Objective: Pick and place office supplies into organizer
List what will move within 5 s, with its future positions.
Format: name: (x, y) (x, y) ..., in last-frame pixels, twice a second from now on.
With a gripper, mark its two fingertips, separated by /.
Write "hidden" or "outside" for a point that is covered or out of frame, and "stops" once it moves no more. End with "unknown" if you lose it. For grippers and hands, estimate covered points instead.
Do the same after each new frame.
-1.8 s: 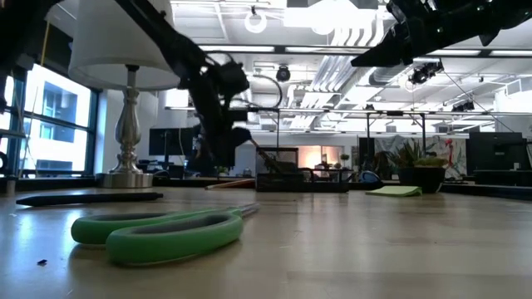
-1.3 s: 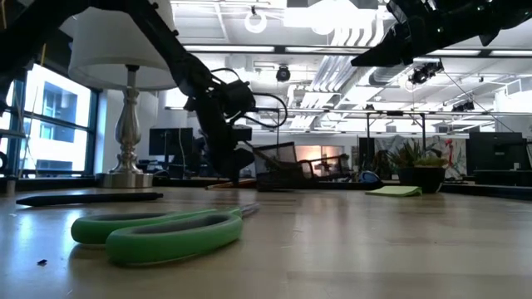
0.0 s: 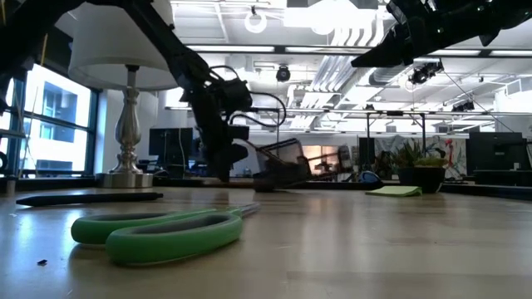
orange pencil: (230, 185) (227, 188) (227, 189) (227, 189) (227, 189) (200, 174) (225, 131) (285, 121) (296, 180) (300, 193) (303, 193)
black mesh desk organizer: (300, 164) (303, 172) (303, 173) stops
robot's left gripper: (225, 181)/(226, 181) (216, 161)/(216, 161) (219, 161)/(220, 162) (208, 186)/(215, 191) (207, 194)/(208, 194) (184, 170)/(184, 170) (212, 119)/(212, 119) (259, 75)/(259, 75) (286, 64)/(286, 64) (262, 99)/(262, 99) (278, 61)/(278, 61)
robot's right gripper: (352, 65)/(352, 65) (352, 66)/(352, 66) (352, 66)/(352, 66) (353, 69)/(353, 69) (353, 70)/(353, 70) (353, 70)/(353, 70) (345, 81)/(344, 81) (330, 49)/(327, 59) (311, 81)/(309, 91) (315, 143)/(314, 143) (306, 183)/(302, 181)

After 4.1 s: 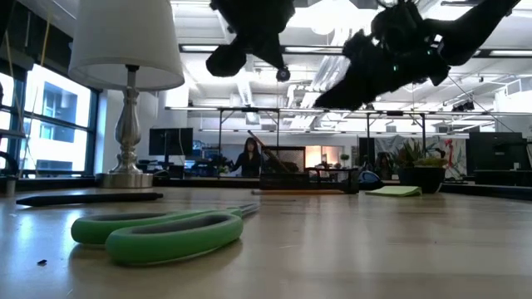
orange pencil: (298, 192) (300, 193) (303, 194) (306, 194) (278, 192) (249, 189) (211, 192) (184, 194) (185, 193) (201, 175) (221, 147)
robot's left gripper: (281, 66)/(281, 66) (269, 105)/(269, 105) (275, 41)/(275, 41) outside (234, 0)/(234, 0) (207, 3)/(207, 3) (207, 4)/(207, 4) (197, 1)/(197, 1) (186, 3)/(186, 3) stops
robot's right gripper: (315, 100)/(313, 106) (312, 154)/(311, 153) (301, 183)/(298, 181) (301, 205)/(299, 203) (302, 194)/(302, 194) (269, 85)/(269, 85) (268, 108)/(269, 109) (196, 149)/(207, 154) (182, 193)/(193, 192) (204, 203)/(209, 202) (223, 173)/(223, 173)

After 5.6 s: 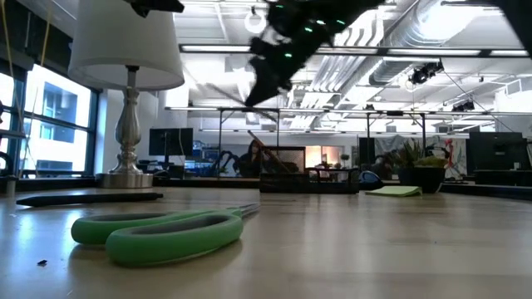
orange pencil: (243, 103) (277, 111) (275, 130) (269, 153) stops
robot's left gripper: (182, 10)/(182, 10) (186, 3)/(186, 3) (196, 5)/(196, 5) stops
robot's right gripper: (246, 108)/(246, 108) (278, 116)/(278, 116) (275, 129)/(275, 129) (276, 137)/(278, 137) (277, 142)/(279, 142) (269, 143)/(273, 142) (260, 152)/(270, 148) (254, 146)/(267, 140) (259, 141)/(275, 136) (257, 140)/(273, 139) (254, 139)/(269, 139)

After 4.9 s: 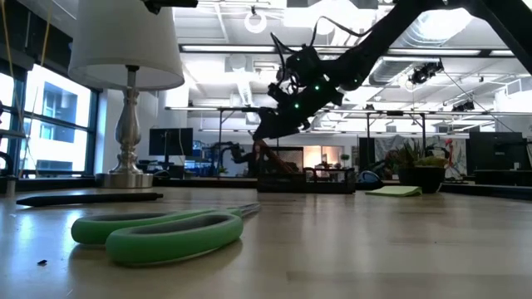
orange pencil: (271, 155) (271, 155) (271, 155) (271, 155) (269, 143) (270, 154) stops
robot's left gripper: (197, 5)/(197, 5) (198, 2)/(198, 2) (196, 6)/(196, 6) (196, 6)/(196, 6) (196, 6)/(196, 6) (196, 6)/(196, 6) (196, 7)/(196, 7) (195, 8)/(195, 8) (201, 19)/(201, 19) (231, 39)/(231, 39) (164, 104)/(164, 104)
robot's right gripper: (254, 139)/(270, 138) (257, 140)/(269, 140) (255, 149)/(263, 148) (255, 146)/(256, 146) (252, 127)/(254, 127) (257, 135)/(259, 135) (269, 125)/(271, 125) (335, 139)/(336, 140) (311, 134)/(312, 136) (347, 127)/(348, 128) (365, 138)/(365, 139)

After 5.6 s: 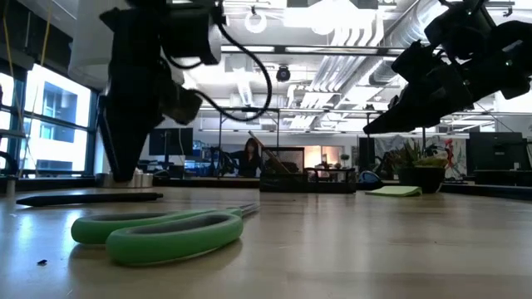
black pen: (90, 199) (90, 199) (97, 198) (95, 197) (165, 165) (223, 140) (260, 126) (297, 113) (293, 136) (293, 154) (288, 162)
robot's left gripper: (121, 179)/(126, 178) (125, 194)/(128, 196) (135, 197)/(136, 197) (137, 201)/(140, 201) (149, 200)/(149, 200) (287, 92)/(287, 92) (315, 63)/(315, 63) (300, 100)/(300, 99) (296, 122)/(297, 122) (291, 124)/(297, 122) (293, 103)/(301, 99)
robot's right gripper: (366, 131)/(364, 132) (365, 132)/(364, 132) (367, 136)/(366, 136) (367, 136)/(366, 136) (368, 137)/(367, 138) (368, 139)/(367, 139) (370, 143)/(369, 143) stops

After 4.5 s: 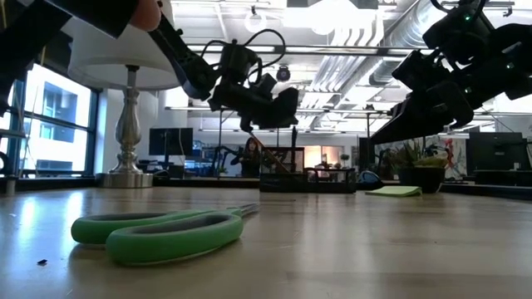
black pen: (293, 154) (288, 162) (285, 164) stops
green-handled scissors: (165, 232) (165, 232) (165, 232) (165, 232) (165, 232) (165, 232) (165, 232) (165, 232) (164, 232) (158, 231) (188, 217)
robot's left gripper: (291, 124)/(297, 122) (293, 103)/(301, 99) (304, 77)/(312, 72) (282, 83)/(288, 81) (226, 106)/(224, 100) (239, 75)/(238, 74) (158, 102)/(146, 96) (147, 117)/(133, 109) (149, 190)/(134, 181) (143, 227)/(133, 223) (172, 224)/(171, 224)
robot's right gripper: (370, 143)/(369, 143) (371, 146)/(370, 146) (372, 151)/(372, 151) (370, 148)/(370, 149) (363, 132)/(363, 134) (360, 119)/(359, 121) (331, 124)/(331, 125) (328, 138)/(328, 139) (341, 144)/(340, 144) (340, 141)/(338, 141) (343, 146)/(341, 146)

